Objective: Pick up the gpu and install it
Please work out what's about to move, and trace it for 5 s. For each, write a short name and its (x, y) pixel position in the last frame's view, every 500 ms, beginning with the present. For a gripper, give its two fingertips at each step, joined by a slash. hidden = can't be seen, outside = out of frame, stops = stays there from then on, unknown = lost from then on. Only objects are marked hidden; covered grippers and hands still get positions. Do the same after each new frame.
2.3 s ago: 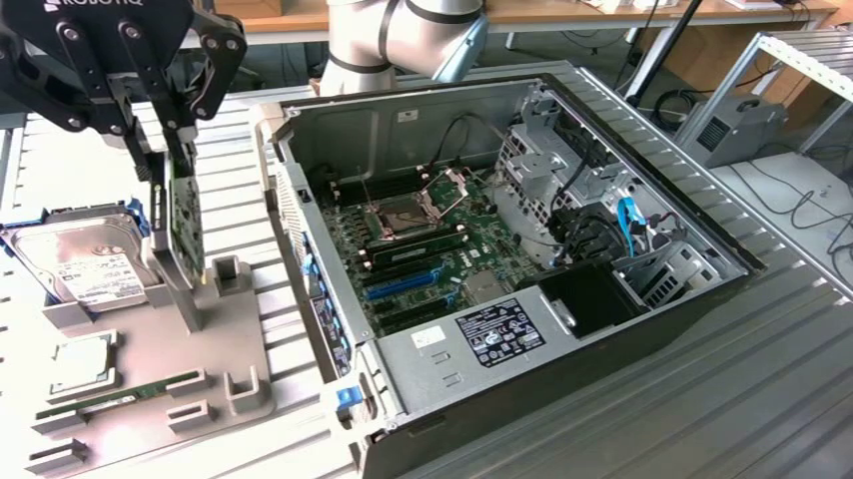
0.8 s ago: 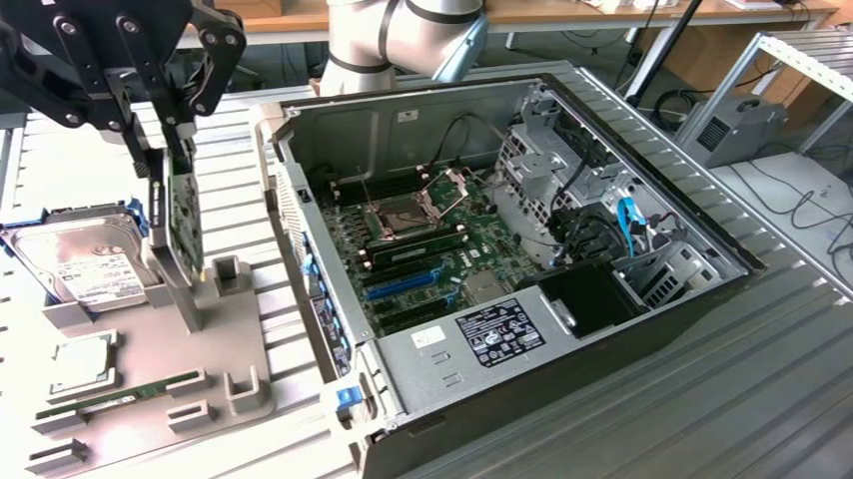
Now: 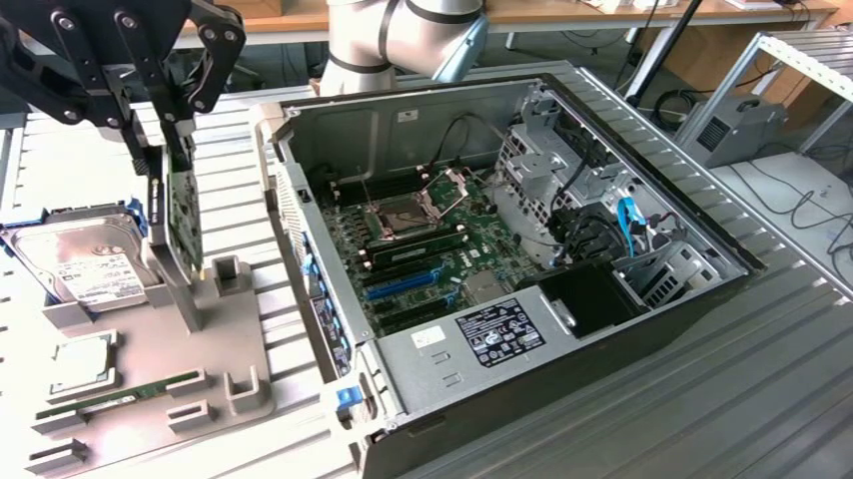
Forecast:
graphics card: (175, 205) (175, 204) (177, 203) (189, 201) (200, 197) (212, 194) (224, 190) (233, 188) (242, 185) (251, 183) (260, 181)
gripper: (181, 166)/(155, 170) (181, 166)/(155, 169) (184, 165)/(157, 169) (194, 164)/(168, 167) (205, 162)/(179, 165) (216, 160)/(190, 164) (231, 158)/(206, 161) (243, 156)/(219, 159) (253, 154)/(229, 157) (262, 153)/(238, 156) (269, 152)/(246, 155)

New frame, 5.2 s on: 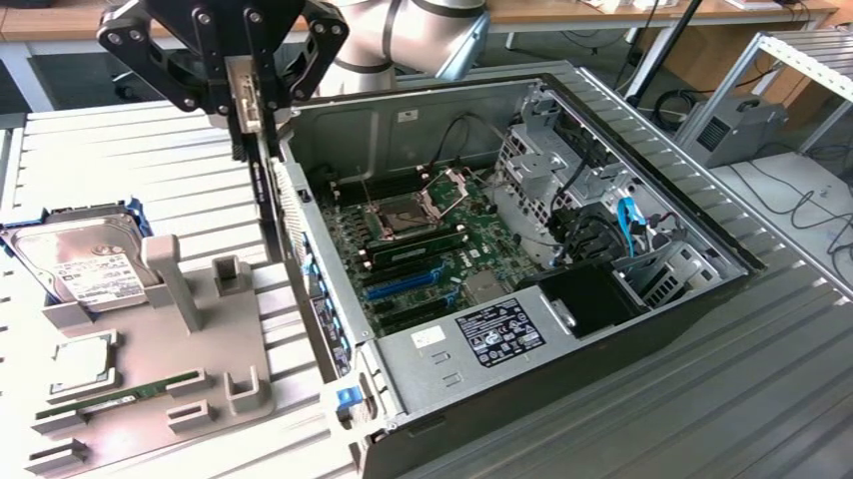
graphics card: (264, 180) (271, 178) (275, 177) (280, 176) (284, 176) (288, 175) (291, 175) (295, 174) stops
gripper: (271, 151)/(248, 154) (276, 150)/(253, 153) (281, 150)/(258, 153) (285, 149)/(262, 152) (289, 148)/(266, 151) (293, 148)/(270, 151) (296, 147)/(273, 150) stops

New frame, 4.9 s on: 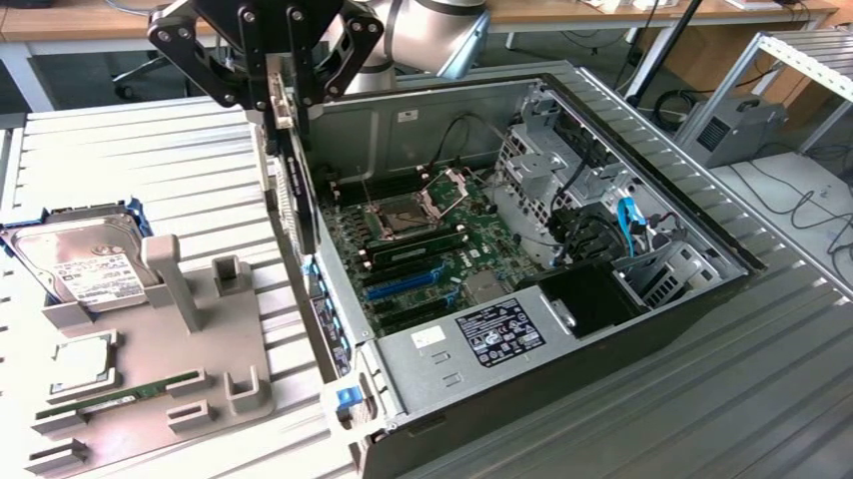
graphics card: (299, 173) (300, 173) (302, 173) (304, 173) (305, 173) (306, 173) (307, 172) (309, 172) (311, 172) (315, 171) (319, 170)
gripper: (302, 146)/(280, 149) (303, 146)/(281, 149) (305, 146)/(282, 149) (306, 146)/(284, 148) (307, 145)/(285, 148) (309, 145)/(287, 148) (310, 145)/(288, 148) (312, 145)/(290, 148) (314, 144)/(292, 147) (318, 144)/(296, 147) (322, 143)/(301, 146)

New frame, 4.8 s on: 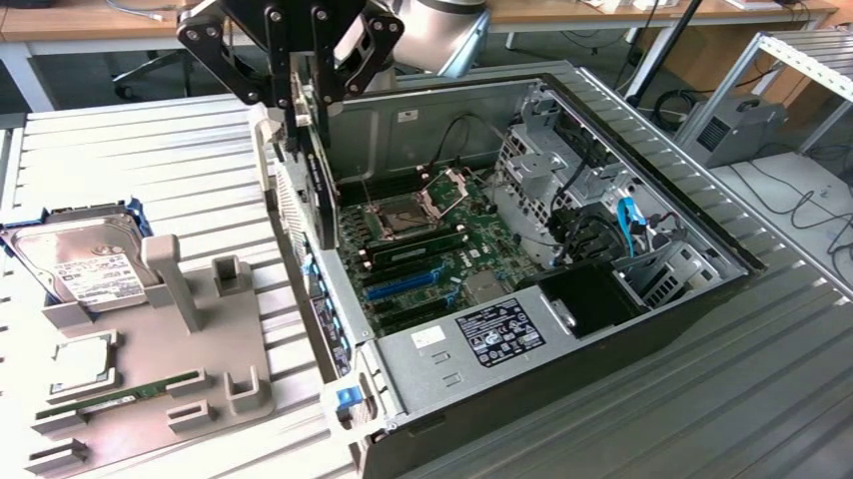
graphics card: (317, 170) (322, 170) (327, 170) (331, 169) (337, 169) (344, 168) (351, 168) (357, 168) (363, 167) (368, 166) (374, 166)
gripper: (321, 143)/(300, 146) (325, 143)/(303, 145) (328, 142)/(307, 145) (333, 141)/(311, 144) (339, 141)/(318, 143) (346, 139)/(325, 142) (351, 139)/(330, 141) (356, 138)/(336, 140) (363, 137)/(343, 139) (369, 136)/(348, 139) (374, 136)/(355, 139)

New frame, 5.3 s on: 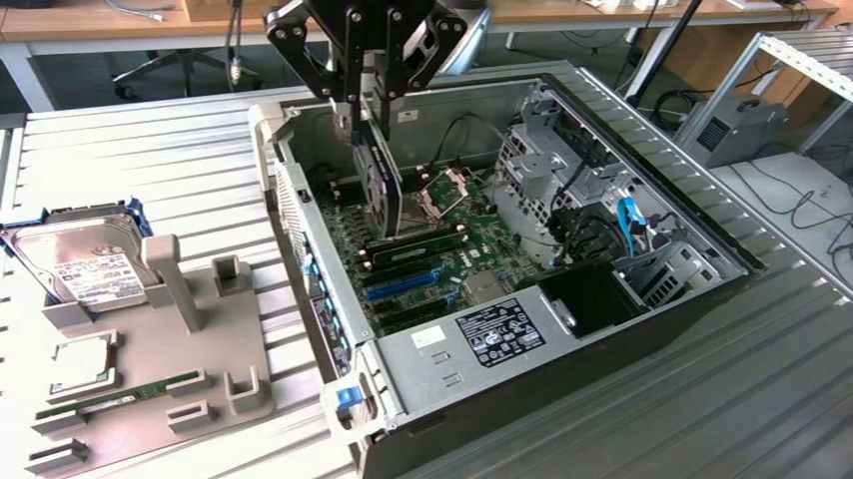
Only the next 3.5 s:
graphics card: (377, 166) (381, 166) (386, 167) (393, 168) (398, 169) (403, 170) (408, 171) (413, 172)
gripper: (378, 136)/(358, 139) (382, 137)/(362, 139) (385, 137)/(366, 139) (392, 137)/(373, 140) (398, 137)/(379, 140) (405, 138)/(386, 141) (409, 139)/(391, 141) (414, 139)/(396, 141)

